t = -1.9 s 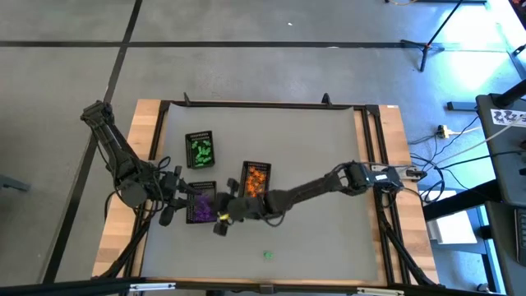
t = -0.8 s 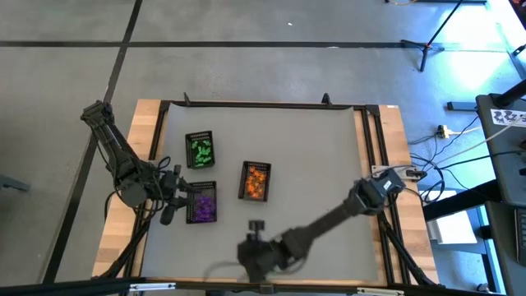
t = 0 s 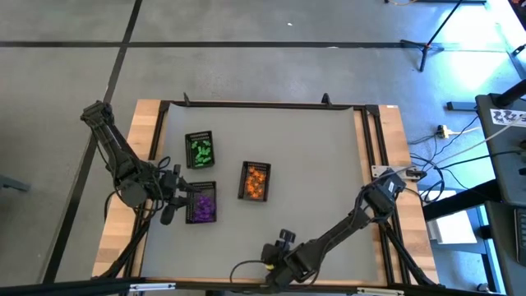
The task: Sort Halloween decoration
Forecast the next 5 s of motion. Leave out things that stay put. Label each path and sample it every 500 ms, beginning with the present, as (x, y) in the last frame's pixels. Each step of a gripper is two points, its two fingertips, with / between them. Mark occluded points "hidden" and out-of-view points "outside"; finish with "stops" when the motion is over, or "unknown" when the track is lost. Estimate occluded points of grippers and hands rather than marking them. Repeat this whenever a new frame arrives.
robot's right gripper: (269, 259)/(272, 250) (269, 253)/(270, 251) (237, 221)/(238, 217) (226, 194)/(226, 193) (231, 216)/(231, 214) (228, 219)/(227, 208) (227, 219)/(227, 208) (232, 216)/(231, 206) (230, 218)/(230, 208) (230, 222)/(230, 211) (231, 219)/(230, 215)

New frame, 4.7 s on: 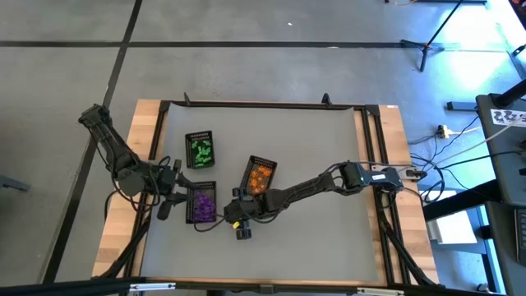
small green decoration: hidden hidden hidden hidden hidden hidden hidden (223, 220) hidden hidden (219, 206)
robot's right gripper: (231, 222)/(230, 213) (229, 218)/(229, 216) (225, 220)/(225, 215) (224, 219)/(225, 213) (223, 220)/(224, 215) (221, 219)/(224, 210) (221, 215)/(223, 209) (222, 216)/(222, 214) (225, 208)/(226, 207) (220, 198)/(220, 196) (220, 208)/(220, 206)

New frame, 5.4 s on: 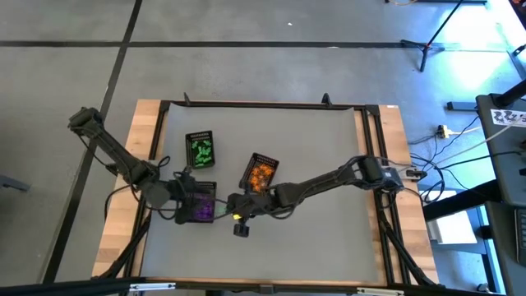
small green decoration: (226, 210) (236, 207) (238, 213) (236, 212) (235, 211) (234, 210) (222, 191) (209, 171) (199, 154) stops
robot's left gripper: (211, 194)/(210, 201) (223, 198)/(222, 206) (234, 205)/(232, 213) (234, 211)/(232, 219) (236, 205)/(235, 213) (235, 211)/(235, 211) (235, 210)/(234, 210) (216, 164)/(216, 164) (199, 146)/(200, 148) (210, 157)/(212, 162) (205, 161)/(205, 161)
robot's right gripper: (225, 211)/(226, 209) (237, 207)/(237, 206) (238, 213)/(238, 211) (237, 213)/(238, 211) (237, 212)/(238, 211) (238, 213)/(238, 211) (238, 216)/(239, 208) (239, 219)/(240, 207) (239, 219)/(240, 207) (239, 219)/(240, 206) (269, 204)/(269, 192)

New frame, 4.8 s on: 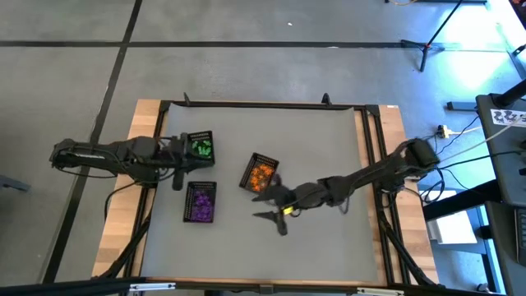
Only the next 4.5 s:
robot's left gripper: (210, 160)/(210, 162) (199, 157)/(199, 157) (200, 151)/(200, 151) (193, 149)/(193, 149) (199, 153)/(199, 153) stops
robot's right gripper: (251, 215)/(250, 202) (295, 186)/(296, 174) (322, 172)/(322, 171) (342, 179)/(342, 179) (340, 190)/(340, 190) (335, 180)/(335, 179) stops

